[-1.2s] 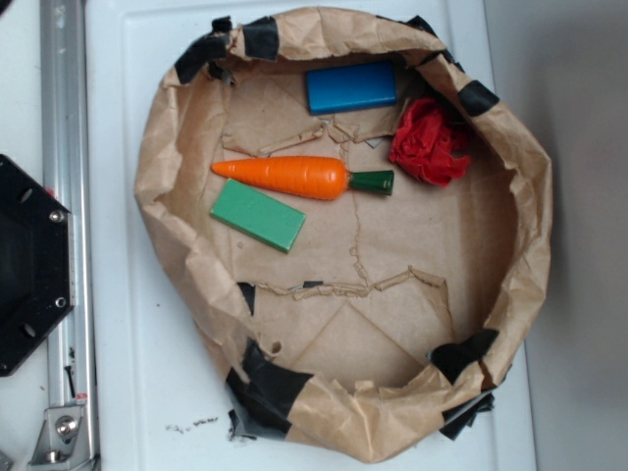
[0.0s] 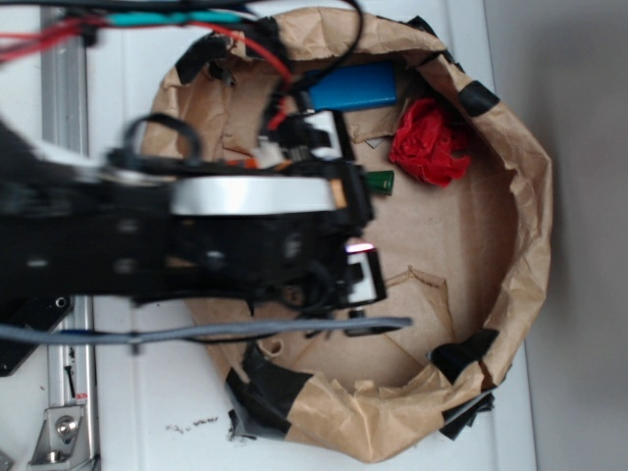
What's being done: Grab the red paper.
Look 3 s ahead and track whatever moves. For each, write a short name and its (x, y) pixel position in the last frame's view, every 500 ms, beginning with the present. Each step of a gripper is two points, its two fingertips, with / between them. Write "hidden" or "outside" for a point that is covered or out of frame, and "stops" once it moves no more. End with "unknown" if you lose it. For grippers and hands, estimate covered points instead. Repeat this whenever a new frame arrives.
crumpled red paper: (430, 141) (430, 141) (434, 145) (441, 139) (441, 137) (412, 148) hidden
robot's right gripper: (347, 131)/(378, 231) (401, 88)/(435, 172) (412, 76)/(441, 158) (413, 76)/(441, 158) (434, 82)/(456, 149) (408, 84)/(433, 161) (303, 103)/(333, 196)

